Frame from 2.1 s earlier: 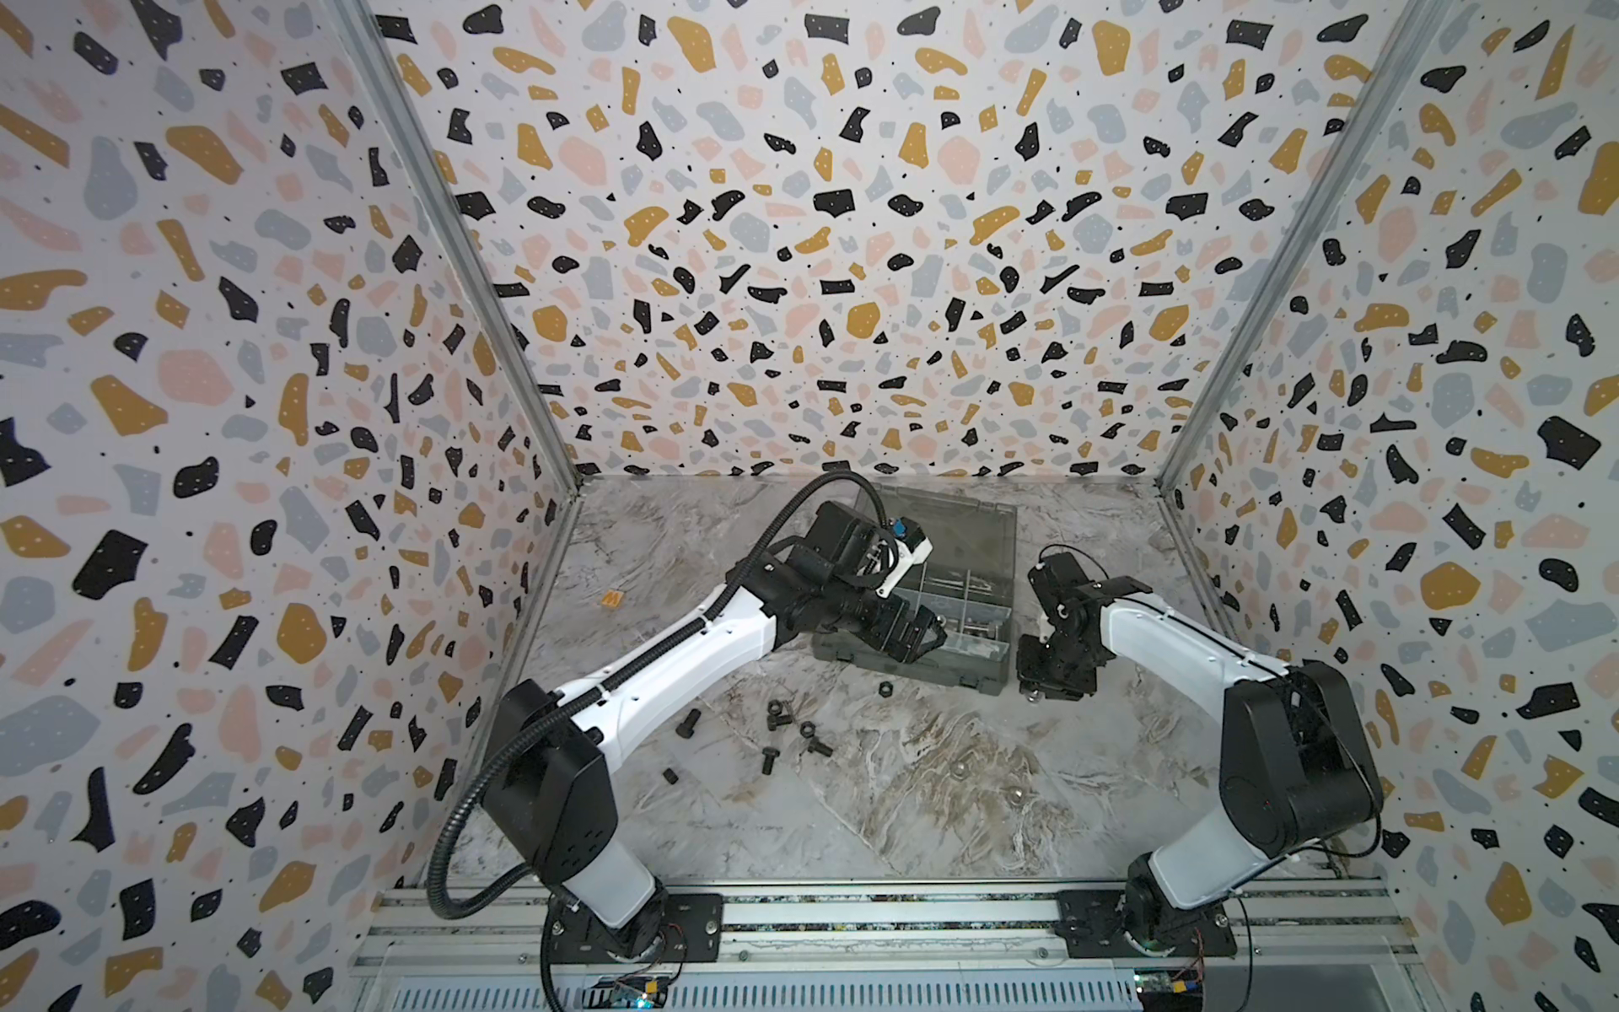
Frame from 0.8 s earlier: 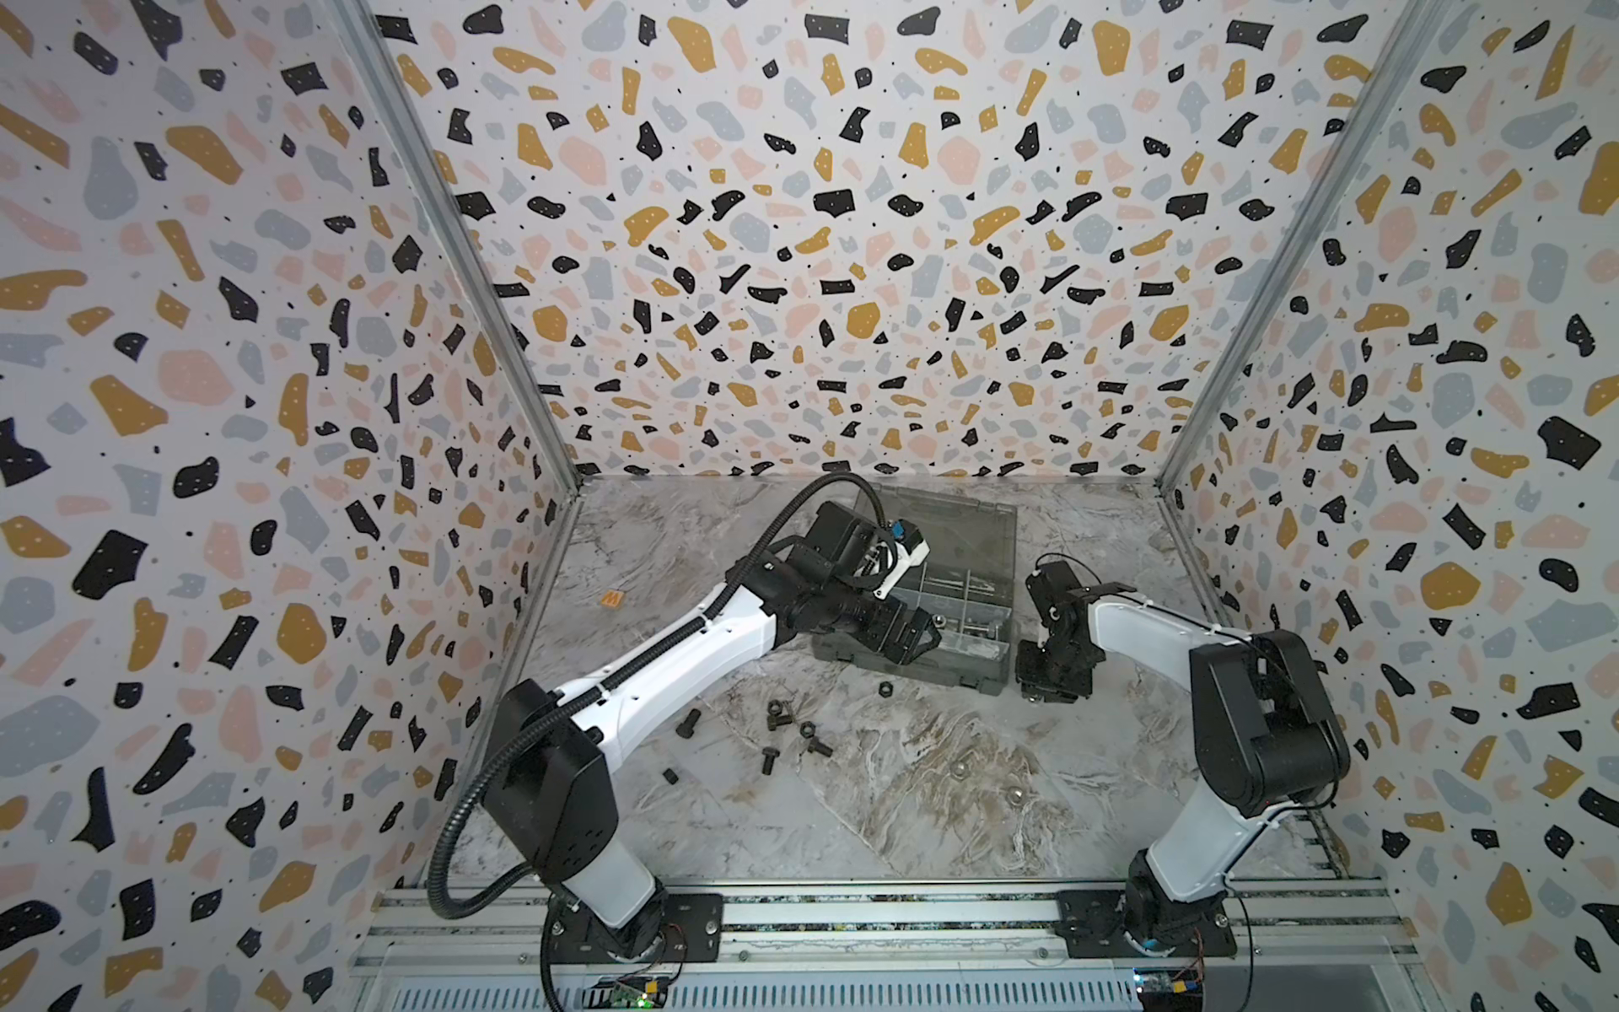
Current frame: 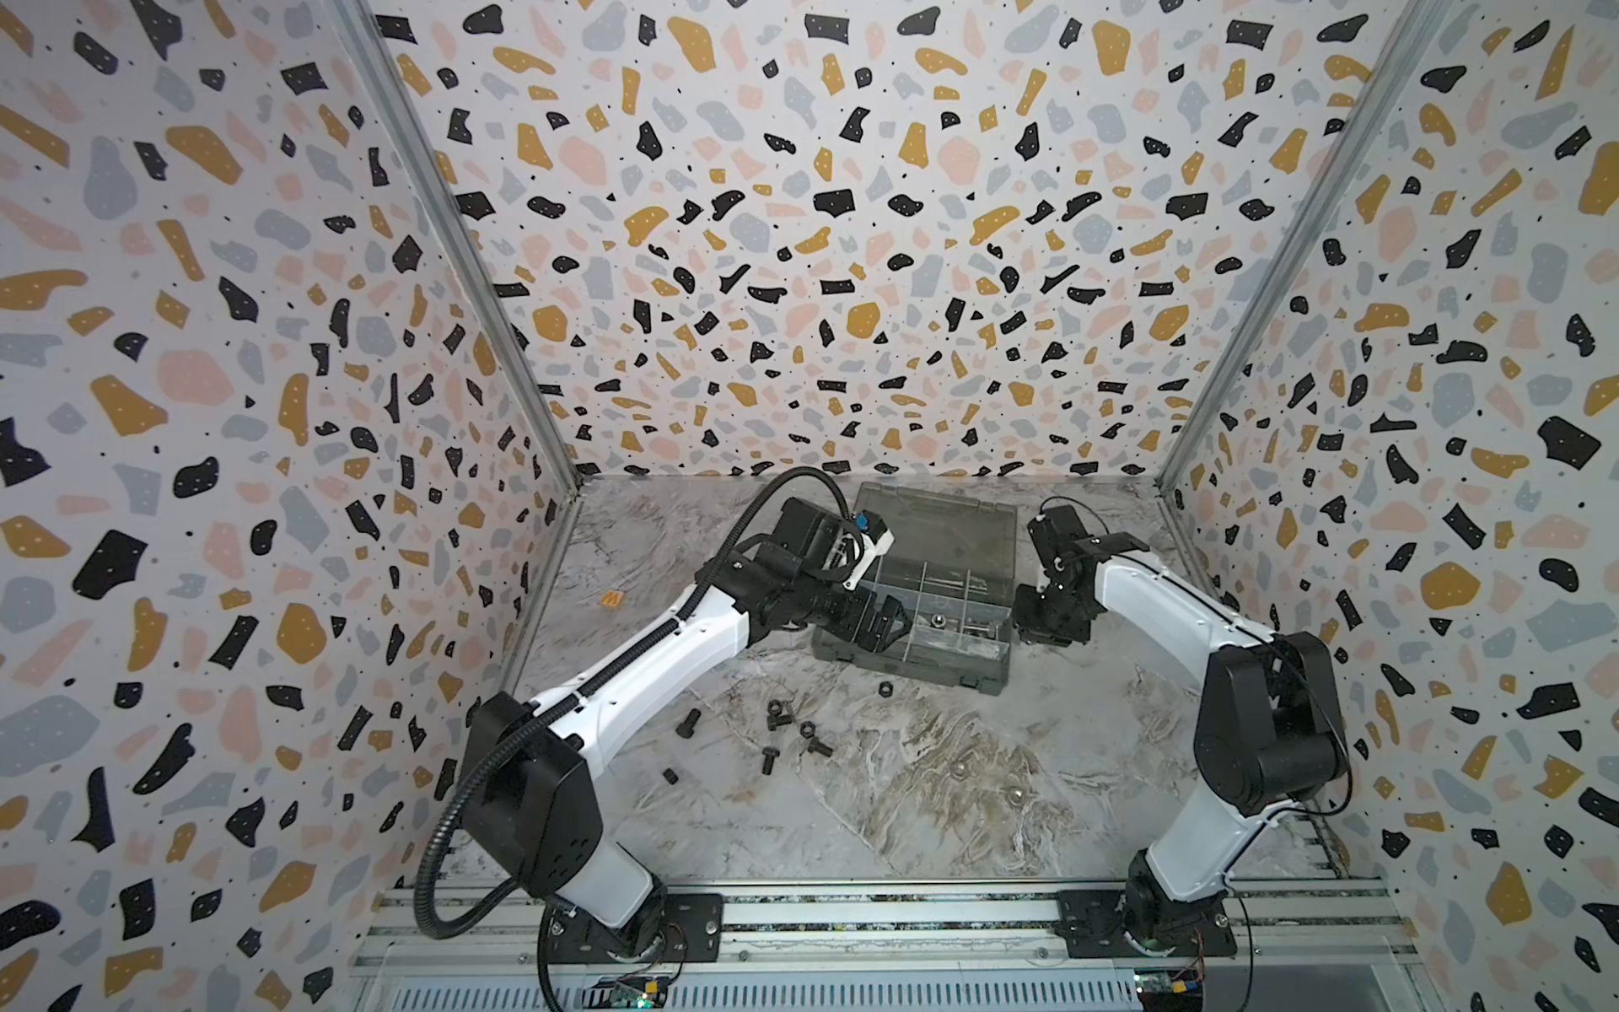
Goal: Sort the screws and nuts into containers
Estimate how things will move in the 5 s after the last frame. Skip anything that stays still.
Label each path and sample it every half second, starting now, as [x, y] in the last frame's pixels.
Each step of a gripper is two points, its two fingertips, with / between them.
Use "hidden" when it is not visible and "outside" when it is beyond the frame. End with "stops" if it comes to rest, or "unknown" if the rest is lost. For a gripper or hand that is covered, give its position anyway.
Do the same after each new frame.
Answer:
silver nut: [1027, 635] [954, 600] [941, 614] stops
silver nut: [1017, 794] [1017, 794] [1017, 794] [1017, 794] [1017, 794] [1015, 791] [1004, 772] [993, 754] [969, 688] [947, 627] [944, 610]
robot's left gripper: [860, 601]/[911, 628] [853, 595]/[904, 620] [843, 587]/[894, 611] [850, 606]/[901, 630] [856, 659]/[911, 687] [847, 668]/[901, 697] [840, 668]/[894, 699] [834, 668]/[889, 699] [830, 654]/[888, 684] [819, 622]/[878, 649] [813, 617]/[873, 640]
robot's right gripper: [1021, 632]/[1034, 635] [952, 594]/[964, 596] [933, 600]/[951, 602] [985, 656]/[1008, 659] [1009, 762]/[1033, 766] [1000, 792]/[1024, 797] [1001, 793]/[1025, 798] [1002, 781]/[1018, 783] [965, 676]/[980, 678] [947, 616]/[961, 617] [938, 602]/[957, 603]

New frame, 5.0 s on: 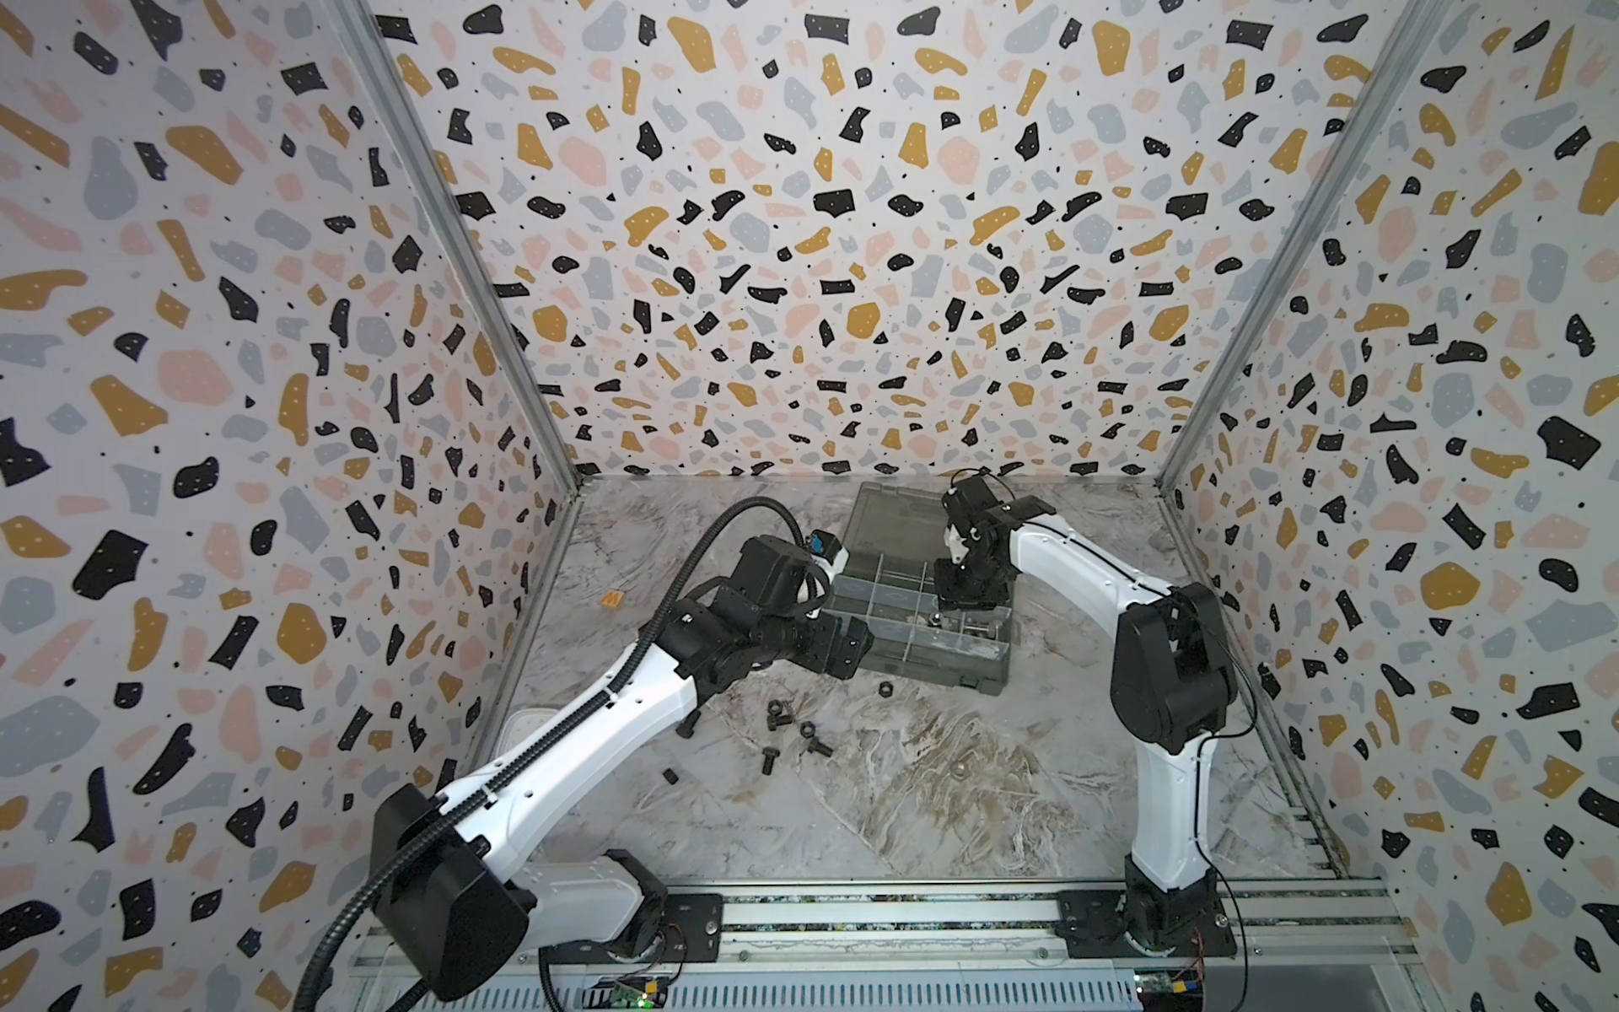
silver nut: [956, 769] [956, 769] [956, 769] [956, 769] [956, 769] [946, 736] [933, 663] [939, 607] [944, 612] stops
robot's left gripper: [813, 617]/[873, 640] [828, 622]/[884, 646] [824, 639]/[879, 663] [803, 654]/[860, 676] [795, 657]/[853, 678] [790, 657]/[850, 678] [798, 642]/[858, 665] [808, 632]/[867, 655] [817, 621]/[875, 644] [831, 626]/[884, 648] [861, 660]/[904, 676]
robot's right gripper: [938, 602]/[957, 603] [953, 647]/[974, 647] [948, 747]/[970, 746] [947, 765]/[969, 764] [946, 768]/[966, 766] [947, 760]/[961, 759] [926, 634]/[940, 634] [937, 603]/[950, 603] [936, 604]/[956, 604] [985, 606]/[1018, 609] [985, 636]/[1041, 644]

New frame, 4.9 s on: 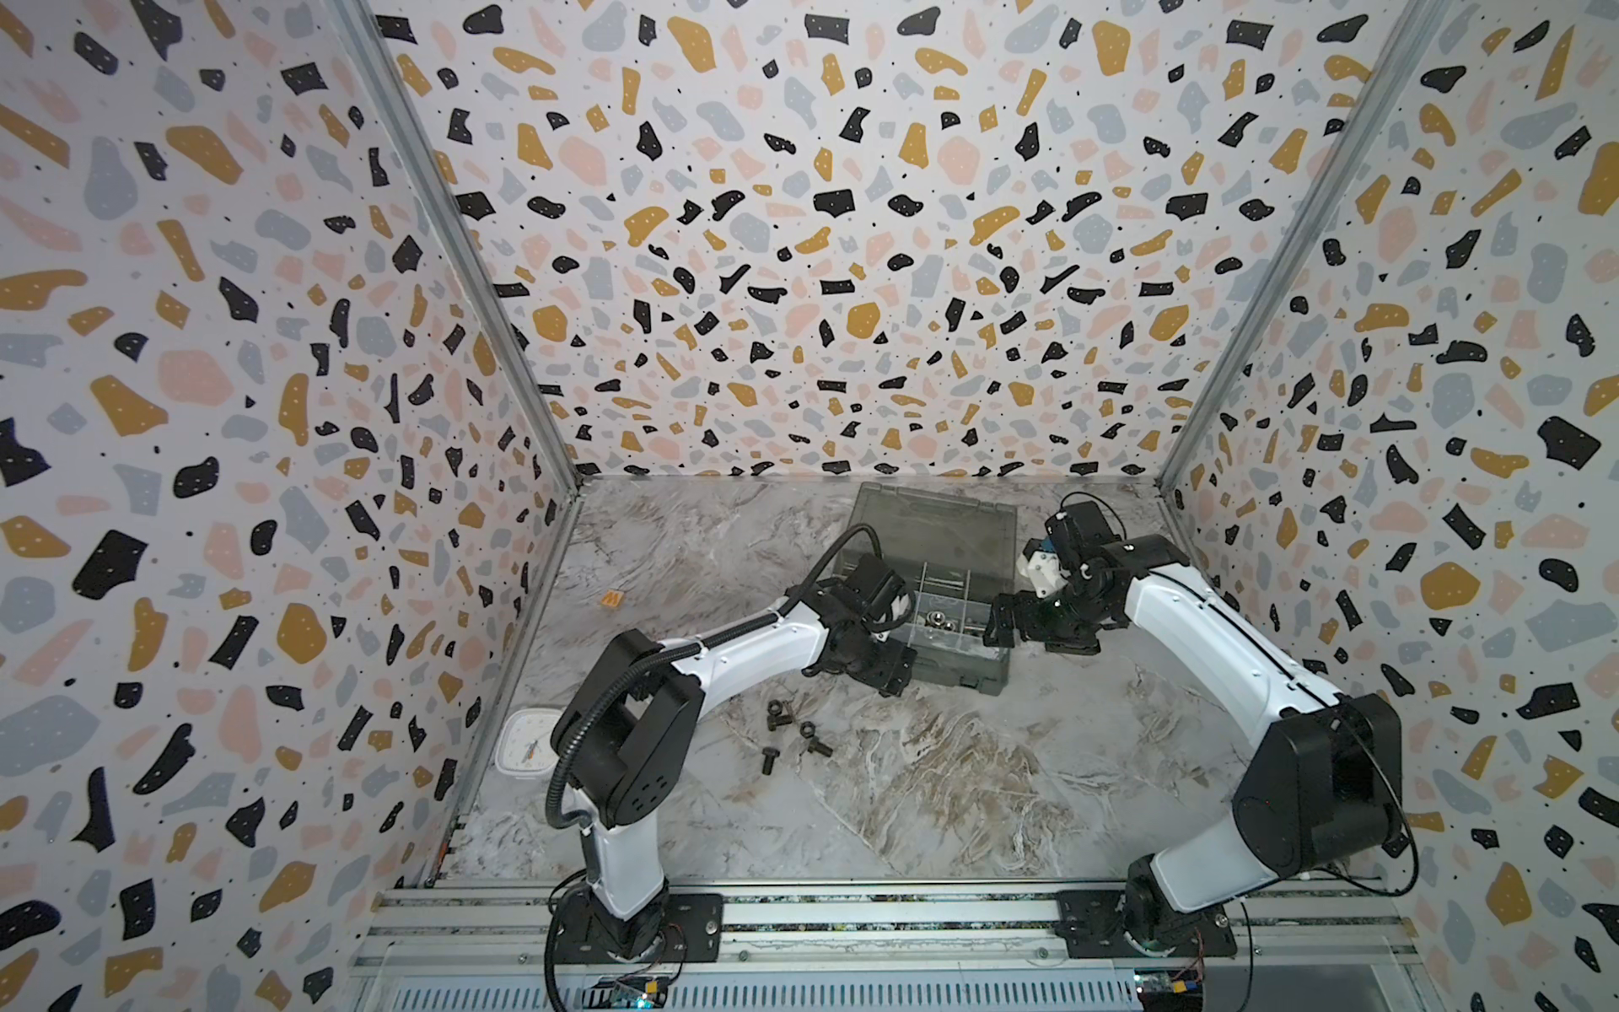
robot's left gripper: [860, 660]/[905, 676] [853, 672]/[888, 685] [862, 679]/[893, 691] [866, 679]/[891, 688] [875, 681]/[884, 685] [870, 677]/[880, 680] [896, 621]/[908, 625] [885, 611]/[897, 616] [888, 598]/[907, 604] [874, 592]/[908, 604] [795, 672]/[830, 681]
robot's right gripper: [985, 637]/[1042, 644] [994, 627]/[1051, 636] [1001, 616]/[1060, 624] [1012, 620]/[1072, 629] [1019, 626]/[1078, 634] [1017, 626]/[1075, 635] [1009, 624]/[1066, 633] [1005, 617]/[1062, 625] [1003, 607]/[1060, 614] [998, 595]/[1054, 602] [949, 623]/[1004, 620]

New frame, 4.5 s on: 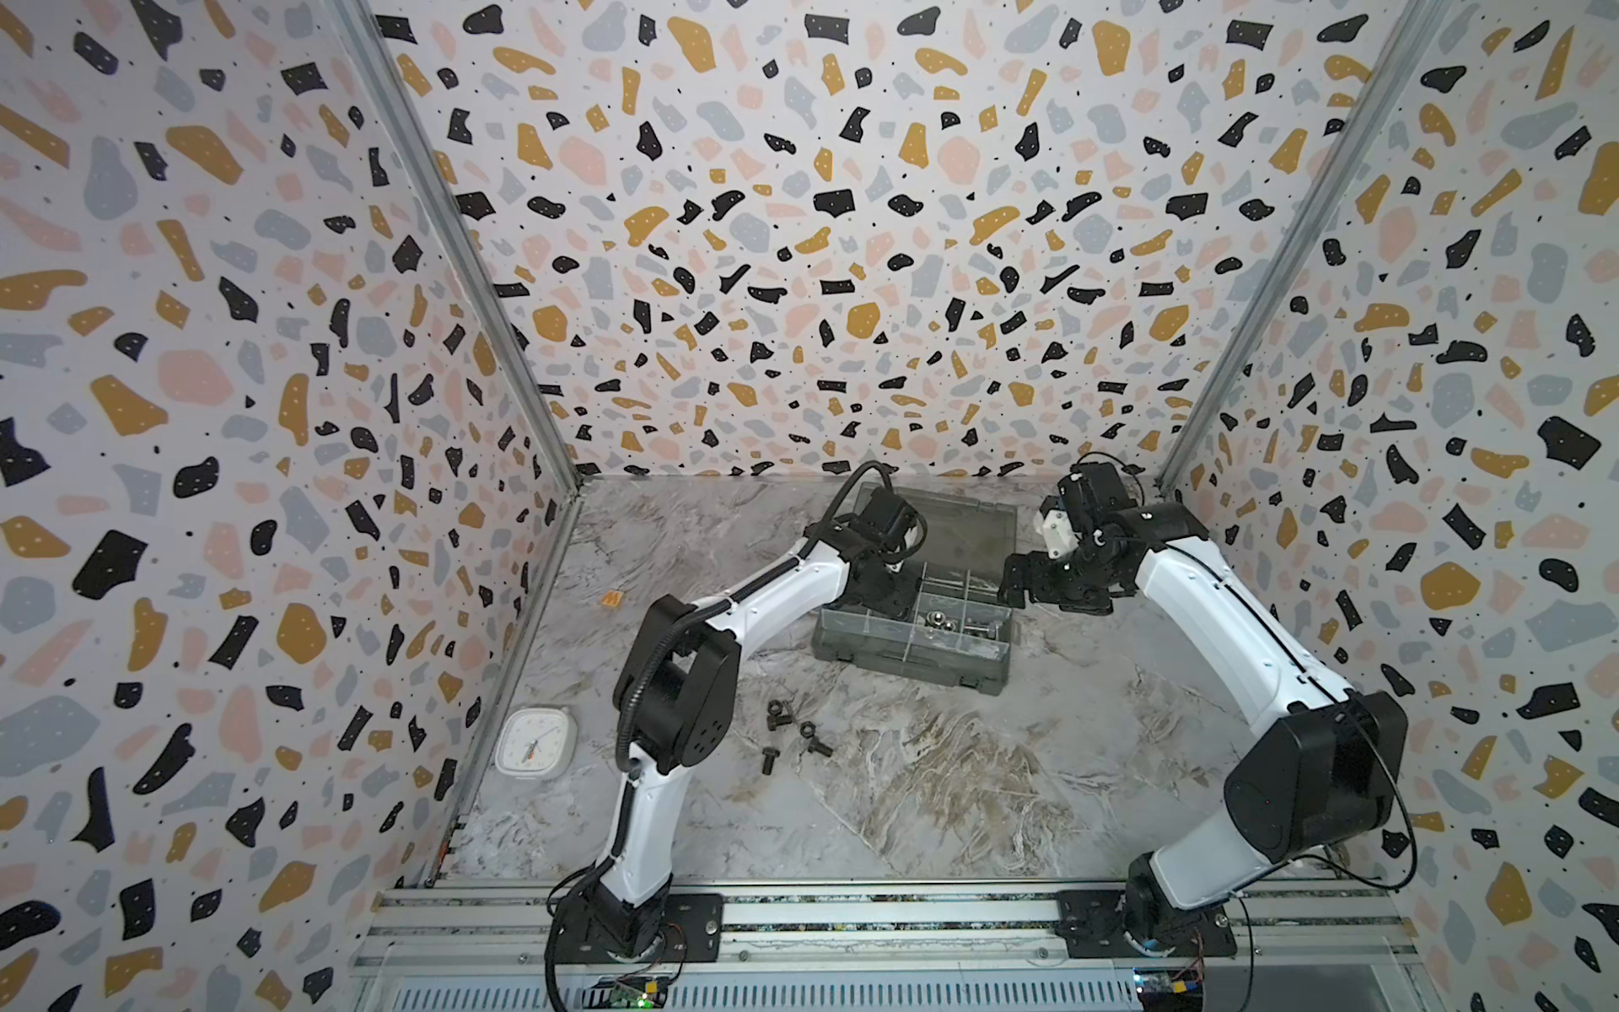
robot's left gripper: [877, 591]/[912, 603] [800, 667]/[835, 677] [759, 689]/[790, 692] [754, 695]/[779, 697] [757, 701]/[781, 703] [764, 705]/[776, 706] [772, 685]/[781, 686] [803, 628]/[812, 629] [883, 585]/[892, 587] [886, 593]/[909, 598] [845, 601]/[877, 609]
robot's right gripper: [999, 595]/[1056, 601] [951, 621]/[1006, 619] [943, 633]/[997, 627] [948, 637]/[1002, 632] [900, 672]/[949, 656] [896, 674]/[944, 657] [900, 673]/[948, 657] [924, 651]/[974, 641] [943, 634]/[993, 628] [958, 626]/[1009, 623] [928, 637]/[979, 626]

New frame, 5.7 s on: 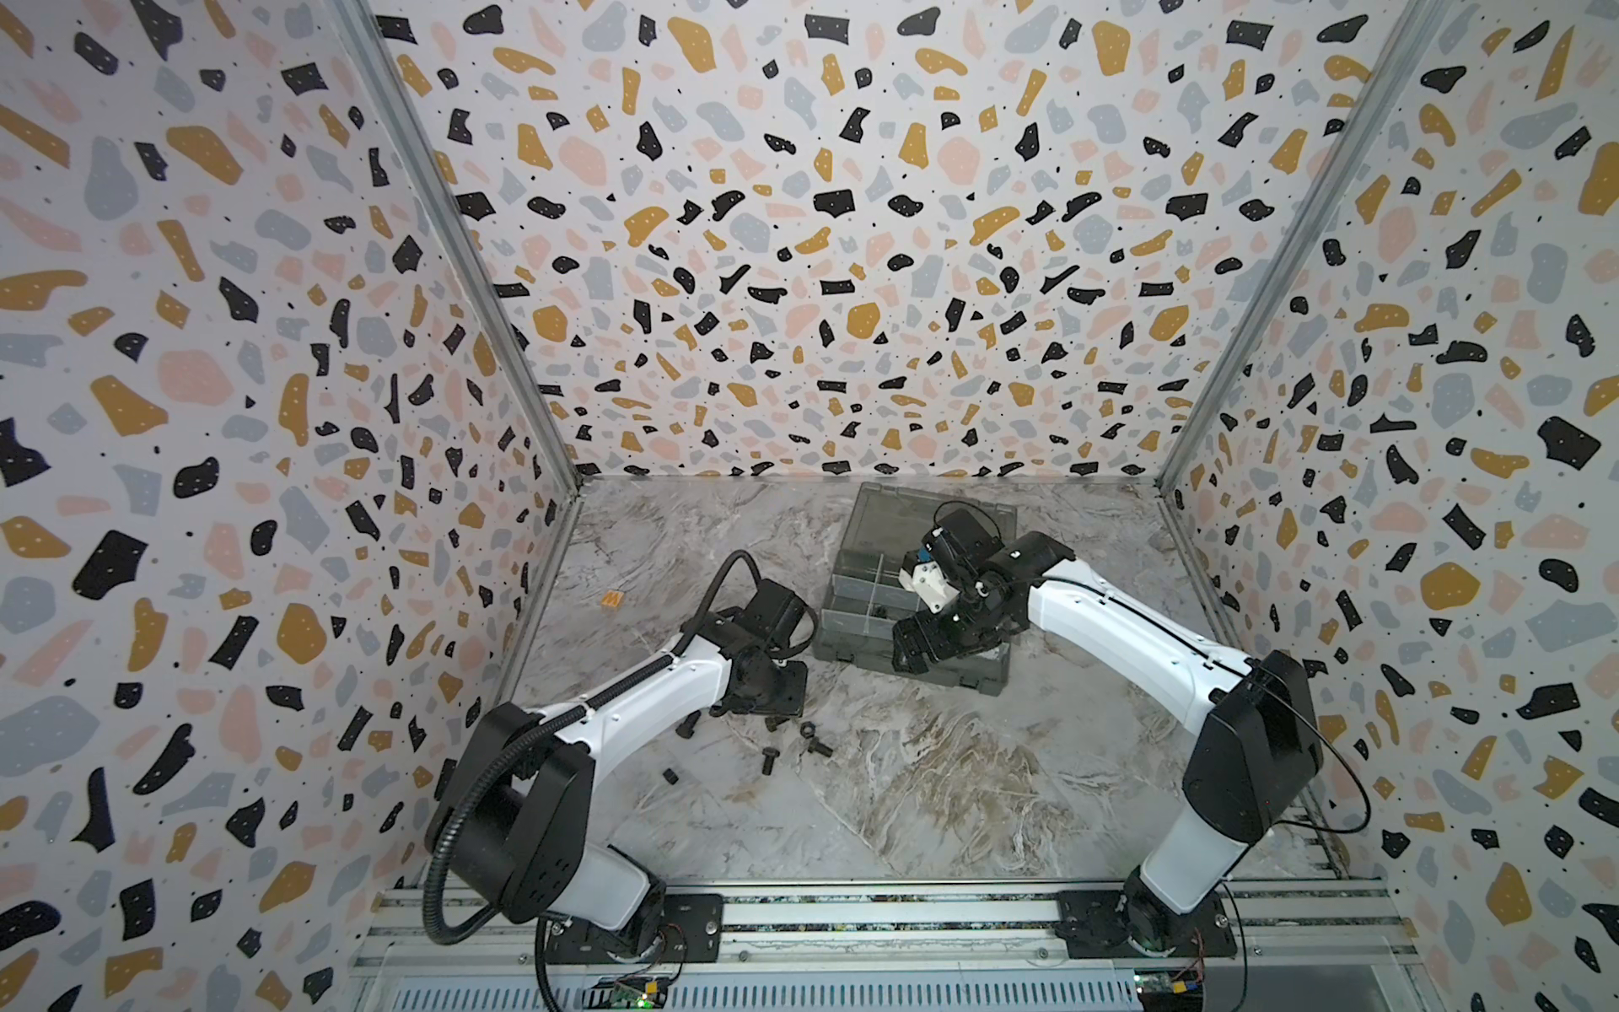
robot's left gripper: [769, 699]/[802, 700] [803, 721]/[831, 724] [799, 723]/[824, 726] [801, 726]/[822, 728] [805, 725]/[815, 726] [829, 673]/[838, 675] [881, 598]/[890, 600] [890, 597]/[909, 602] [846, 594]/[878, 601] [712, 690]/[748, 687] [688, 729]/[723, 718]
robot's right gripper: [894, 662]/[944, 647] [910, 667]/[961, 653] [927, 672]/[978, 660] [931, 669]/[982, 657] [932, 669]/[983, 658] [937, 662]/[989, 653] [957, 642]/[1010, 637] [976, 631]/[1030, 628] [952, 628]/[1005, 623] [907, 637]/[956, 624] [901, 641]/[949, 627]

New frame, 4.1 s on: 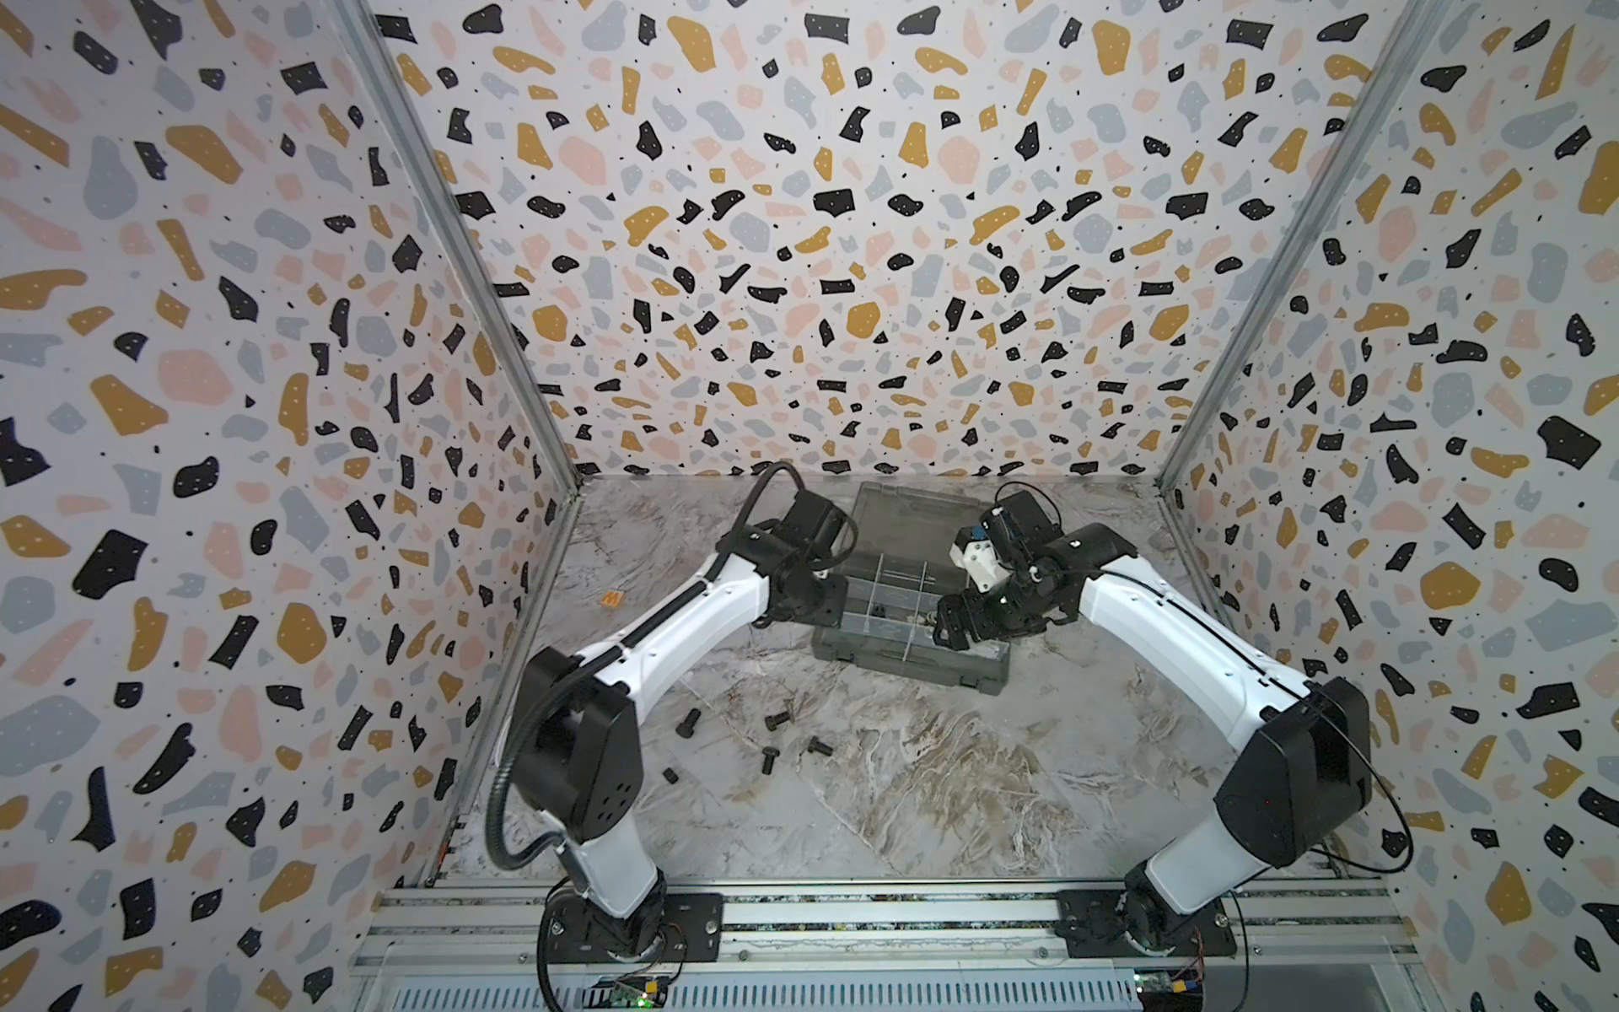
robot's left gripper: [804, 605]/[838, 610] [707, 700]/[743, 695] [680, 740]/[715, 726] [656, 788]/[689, 766] [652, 786]/[679, 761] [664, 776]/[669, 772] [676, 733]/[681, 730] [764, 627]/[769, 625] [880, 578]/[885, 577] [895, 592]/[899, 592] [887, 600]/[911, 596]
robot's right gripper: [936, 635]/[988, 627] [905, 639]/[953, 626] [901, 648]/[949, 635] [905, 660]/[952, 647] [912, 652]/[960, 639] [918, 649]/[966, 639] [922, 648]/[969, 638] [944, 630]/[994, 624] [945, 611]/[995, 607] stops

